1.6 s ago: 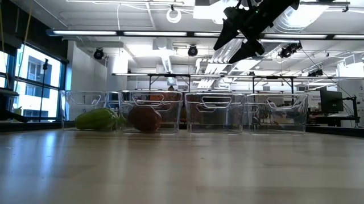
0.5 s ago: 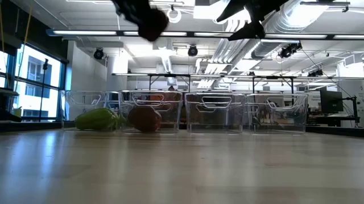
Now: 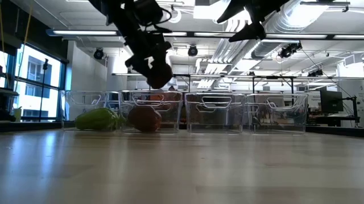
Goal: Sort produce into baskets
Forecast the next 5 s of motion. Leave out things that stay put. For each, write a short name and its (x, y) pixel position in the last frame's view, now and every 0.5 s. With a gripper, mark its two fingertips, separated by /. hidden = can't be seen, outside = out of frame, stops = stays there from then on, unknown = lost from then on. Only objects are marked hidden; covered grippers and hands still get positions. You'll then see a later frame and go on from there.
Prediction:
dark red round fruit: (159, 76) (161, 102) (164, 118) stops
long dark eggplant: hidden hidden hidden hidden hidden hidden hidden (285, 128) (267, 127) (276, 128) (283, 125)
robot's left gripper: (156, 78)/(167, 76) (158, 80)/(171, 80) (161, 60)/(170, 45) (162, 20)/outside (163, 18)/outside (163, 19)/outside (163, 19)/outside (163, 19)/outside (163, 19)/outside (162, 20)/outside (164, 16)/outside
robot's right gripper: (218, 24)/(229, 41) (218, 24)/(230, 42) (228, 15)/(237, 42) outside/(335, 40) outside outside outside (357, 80)/(313, 85) (287, 94)/(274, 89) (266, 122)/(257, 113) (274, 136)/(264, 130)

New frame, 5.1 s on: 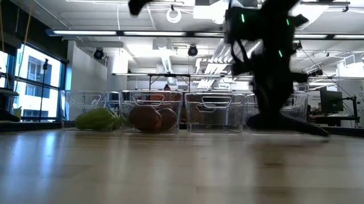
long dark eggplant: (284, 124) (256, 85) (263, 104) (270, 124) (267, 125) stops
long dark eggplant: hidden hidden hidden hidden hidden hidden hidden hidden (68, 75) (177, 64) (249, 80)
robot's left gripper: outside outside outside outside outside outside outside outside (123, 68)/(125, 65) (220, 48)/(222, 45) (246, 60)/(253, 55)
robot's right gripper: (268, 123)/(262, 120) (231, 51)/(234, 52) (239, 65)/(249, 66) (237, 54)/(246, 58) (232, 49)/(241, 54) (232, 48)/(240, 54) (232, 49)/(240, 54) (232, 49)/(240, 53) (229, 24)/(236, 35) outside outside

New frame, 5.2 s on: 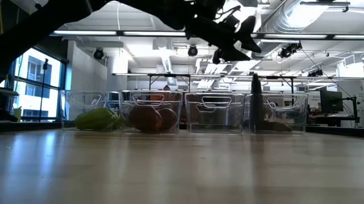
long dark eggplant: (257, 103) (276, 119) stops
yellow lemon: hidden hidden hidden hidden hidden hidden hidden hidden hidden (246, 59) (222, 70)
robot's left gripper: (248, 56)/(257, 49) (208, 53)/(216, 45) outside (182, 3)/outside outside outside outside (177, 1)/outside outside outside outside
robot's right gripper: outside outside/(279, 18) (343, 10)/(344, 39) outside outside outside outside outside outside (214, 65)/(225, 72) (215, 69)/(226, 75)

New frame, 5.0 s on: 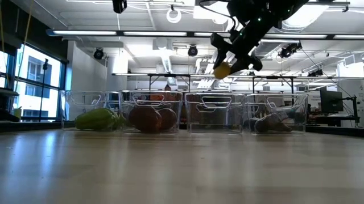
yellow lemon: (222, 70) (213, 91) (204, 111) (199, 123) stops
yellow lemon: hidden hidden hidden hidden hidden hidden hidden hidden hidden (197, 52) (207, 65)
robot's left gripper: outside outside (140, 4)/outside outside outside outside outside outside outside (179, 46)/(185, 39) (207, 66)/(215, 62)
robot's right gripper: (215, 69)/(226, 75) (208, 79)/(226, 88) (203, 29)/(215, 54) (208, 47)/(223, 66) (208, 50)/(222, 68) (208, 50)/(222, 68) (208, 51)/(222, 68) (208, 51)/(222, 68) (210, 47)/(223, 65) outside/(239, 12) outside/(246, 15)

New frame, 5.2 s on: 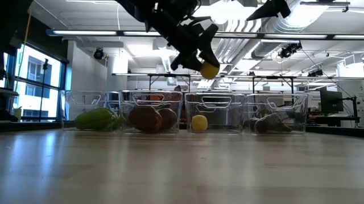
yellow lemon: (209, 70) (204, 94) (220, 123) (220, 123) (221, 123) (221, 123) (221, 123) (221, 123) (221, 123) (219, 123) (217, 122)
orange-yellow mango: hidden hidden hidden hidden hidden hidden hidden hidden (222, 73) (205, 87) (200, 122)
robot's left gripper: (208, 69)/(216, 65) (202, 73)/(214, 67) (200, 52)/(209, 39) (183, 36)/(189, 16) (183, 36)/(190, 14) (183, 36)/(190, 14) (183, 36)/(190, 14) outside outside outside outside
robot's right gripper: (232, 1)/(246, 19) (232, 3)/(247, 21) (238, 14)/(253, 30) (320, 38)/(329, 61) outside outside outside outside (203, 57)/(212, 63) (208, 65)/(218, 71) (204, 63)/(220, 75)

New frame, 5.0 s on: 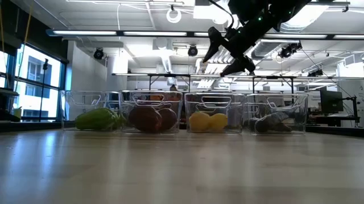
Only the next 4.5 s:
yellow lemon: (217, 122) (226, 124) stops
robot's left gripper: outside (49, 41)/(51, 9) outside outside outside outside outside outside outside (117, 69)/(120, 59)
robot's right gripper: (204, 63)/(220, 75) (200, 61)/(216, 76) (201, 63)/(218, 76) (203, 65)/(219, 78) (204, 67)/(221, 80) (207, 71)/(224, 82) (207, 72)/(225, 83) (209, 73)/(226, 83) (208, 73)/(225, 84) (203, 28)/(212, 51)

